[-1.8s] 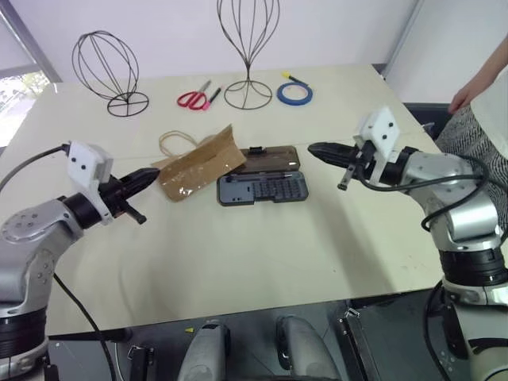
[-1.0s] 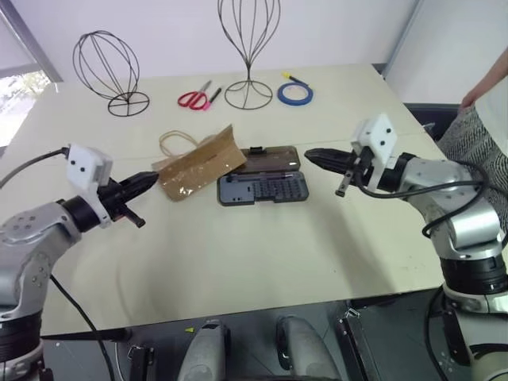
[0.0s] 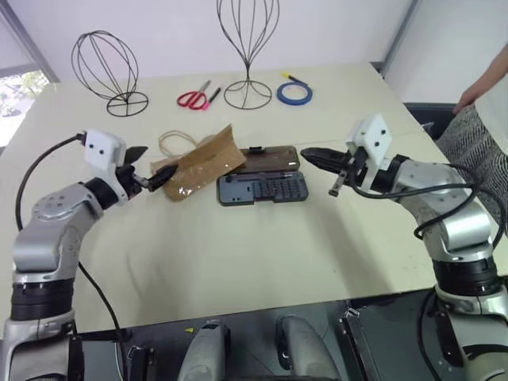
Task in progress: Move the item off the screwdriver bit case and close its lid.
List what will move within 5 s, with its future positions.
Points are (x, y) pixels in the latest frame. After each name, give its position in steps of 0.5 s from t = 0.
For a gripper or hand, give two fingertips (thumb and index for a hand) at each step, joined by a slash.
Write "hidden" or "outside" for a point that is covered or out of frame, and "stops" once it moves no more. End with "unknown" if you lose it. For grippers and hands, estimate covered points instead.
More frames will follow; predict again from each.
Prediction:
brown paper bag: (198, 164) (199, 165) (200, 164) (200, 164) (180, 150) (94, 152) (45, 171) (49, 182) (47, 185) stops
left gripper: (148, 148)/(178, 165) (163, 148)/(189, 163) (164, 141)/(191, 156) (171, 160)/(192, 174) (158, 156)/(167, 161) (84, 160)/(88, 162) (26, 174)/(51, 176) (7, 131)/(51, 125) (89, 115)/(129, 117) (187, 141)/(218, 157) (205, 158)/(232, 175)
right gripper: (300, 153)/(302, 150) (302, 155)/(304, 152) (303, 156)/(305, 152) (302, 156)/(304, 153) (302, 156)/(304, 153) (296, 157)/(297, 154) (289, 159)/(291, 156) (289, 161)/(291, 158) (290, 152)/(294, 148) (289, 149)/(301, 137) (294, 142)/(314, 118)

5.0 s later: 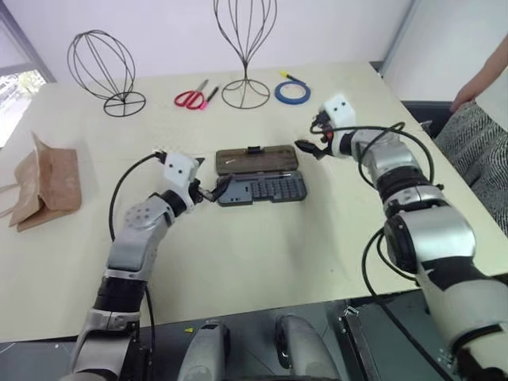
dark screwdriver bit case with hinged lid: (261, 175) (261, 175) (260, 185) (261, 197) (257, 201) (251, 209) (243, 219) (244, 220) (247, 225) (247, 231) (247, 233)
left gripper: (205, 158)/(232, 175) (195, 160)/(225, 176) (181, 155)/(211, 171) (174, 148)/(204, 165) (179, 144)/(209, 162) (182, 143)/(211, 161) (184, 142)/(212, 160) (185, 142)/(213, 161) (186, 142)/(214, 161) (187, 142)/(216, 161) (190, 146)/(218, 164)
right gripper: (294, 142)/(314, 118) (278, 157)/(291, 135) (279, 161)/(283, 157) (287, 169)/(290, 166) (289, 169)/(291, 166) (283, 179)/(286, 176) (273, 187)/(276, 184) (277, 190)/(280, 187) (281, 194)/(283, 191) (278, 198)/(293, 190) (277, 182)/(310, 168)

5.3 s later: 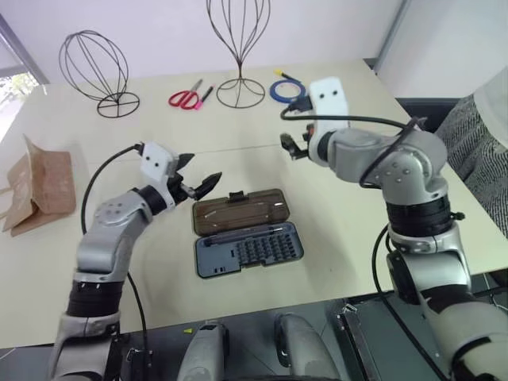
dark screwdriver bit case with hinged lid: (247, 233) (247, 233) (247, 233) (247, 233) (247, 233) (247, 233) (238, 229) (233, 227) (227, 226) (226, 224) (224, 222)
left gripper: (194, 154)/(222, 172) (208, 197)/(210, 200) (215, 246)/(217, 249) (216, 251)/(218, 254) (218, 253)/(221, 256) (218, 253)/(221, 256) (219, 250)/(222, 252) (220, 246)/(223, 249) (217, 226)/(220, 228) (211, 183)/(213, 185) (204, 140)/(207, 143)
right gripper: (283, 134)/(315, 119) (252, 134)/(281, 112) (242, 167)/(266, 143) (255, 181)/(270, 156) (265, 192)/(271, 171) (265, 193)/(268, 183) (264, 190)/(266, 187) (259, 184)/(261, 181) (257, 180)/(257, 177) stops
human hand: outside outside (491, 82)/(496, 83) (467, 92)/(472, 94) (456, 98)/(461, 100) (458, 98)/(464, 99) (447, 93)/(452, 94) (447, 93)/(452, 95) (449, 95)/(455, 96) (451, 96)/(457, 97) (454, 97)/(459, 98)

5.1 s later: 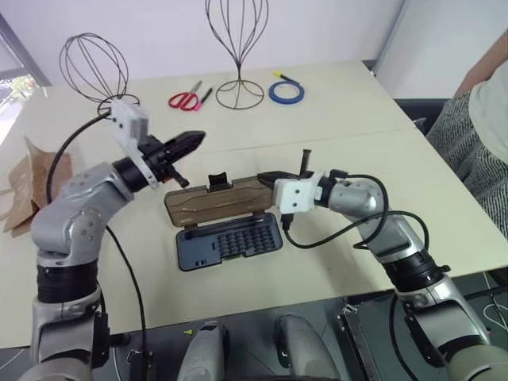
dark screwdriver bit case with hinged lid: (224, 221) (224, 223) (224, 226) (226, 231) (230, 242) (231, 244) (230, 244) (229, 243) stops
left gripper: (203, 132)/(206, 134) (187, 153)/(190, 155) (185, 179)/(187, 181) (185, 201)/(188, 204) (186, 230)/(188, 232) (196, 214)/(198, 217) (215, 199)/(217, 201) (229, 206)/(231, 208) (233, 212)/(235, 215) (232, 216)/(234, 219) (237, 215)/(239, 218)
right gripper: (257, 178)/(257, 175) (256, 186)/(258, 169) (255, 196)/(258, 162) (265, 202)/(270, 165) (289, 205)/(298, 169) (274, 214)/(281, 191) (245, 242)/(246, 238) (230, 267)/(230, 263) (232, 266)/(233, 262) (231, 266)/(231, 262) (224, 264)/(225, 260)

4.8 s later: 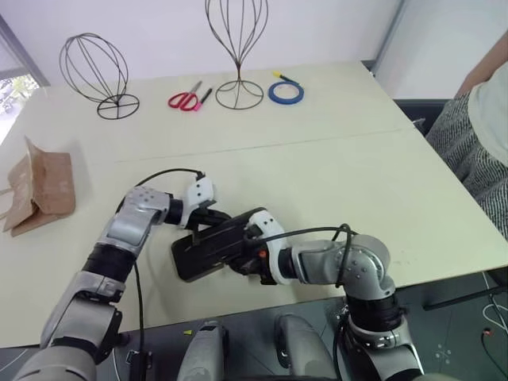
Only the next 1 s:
left gripper: (230, 217)/(233, 221) (247, 211)/(249, 214) (240, 198)/(243, 201)
right gripper: (229, 265)/(229, 261) (218, 263)/(219, 259) (245, 247)/(246, 243)

